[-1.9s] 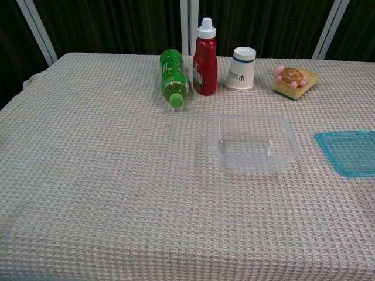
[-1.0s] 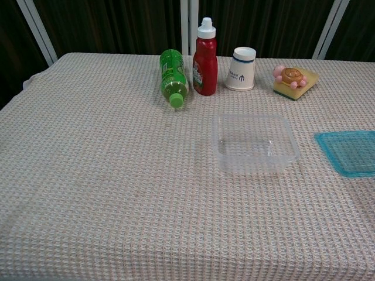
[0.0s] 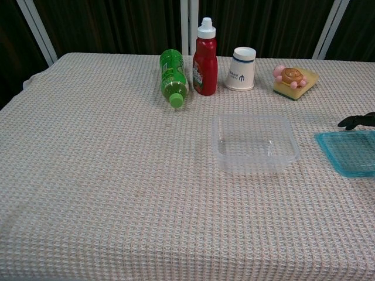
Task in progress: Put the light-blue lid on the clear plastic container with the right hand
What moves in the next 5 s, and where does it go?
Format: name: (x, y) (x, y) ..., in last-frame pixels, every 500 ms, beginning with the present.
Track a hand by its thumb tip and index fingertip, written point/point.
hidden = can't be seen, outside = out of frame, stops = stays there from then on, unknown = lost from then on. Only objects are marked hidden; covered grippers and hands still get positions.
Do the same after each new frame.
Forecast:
light-blue lid: (363, 153) (361, 146) (333, 119) (269, 132) (250, 135) (253, 135) (253, 136) stops
right robot hand: (374, 180)/(338, 125) (374, 173)/(341, 123) (350, 149)/(314, 91) (279, 161)/(255, 106) (253, 162)/(238, 110) (255, 161)/(242, 110) (255, 162)/(242, 109) (256, 165)/(242, 103) (262, 167)/(243, 101) (258, 157)/(237, 89) (240, 153)/(220, 96)

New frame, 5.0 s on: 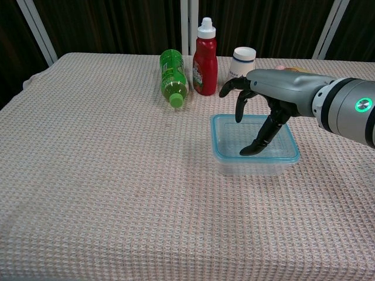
right robot hand: (240, 153)/(220, 96) (236, 156)/(215, 98) (230, 150)/(213, 102) (231, 152)/(212, 103) (231, 150)/(212, 105) (231, 149)/(213, 107) (252, 161)/(226, 99) (271, 154)/(246, 97) (280, 151)/(250, 100) (278, 147)/(251, 104) (277, 146)/(251, 105)

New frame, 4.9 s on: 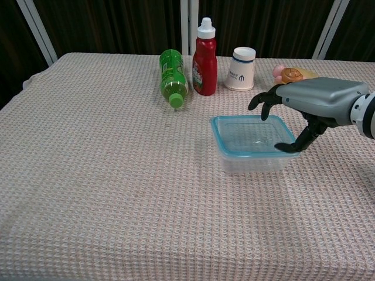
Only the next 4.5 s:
right robot hand: (274, 146)/(249, 109) (289, 148)/(257, 91) (260, 138)/(250, 112) (210, 156)/(219, 153) (207, 172)/(215, 168) (207, 179)/(214, 175) (210, 148)/(219, 145) (225, 140)/(233, 137) (233, 133)/(241, 130) (317, 106)/(322, 104)

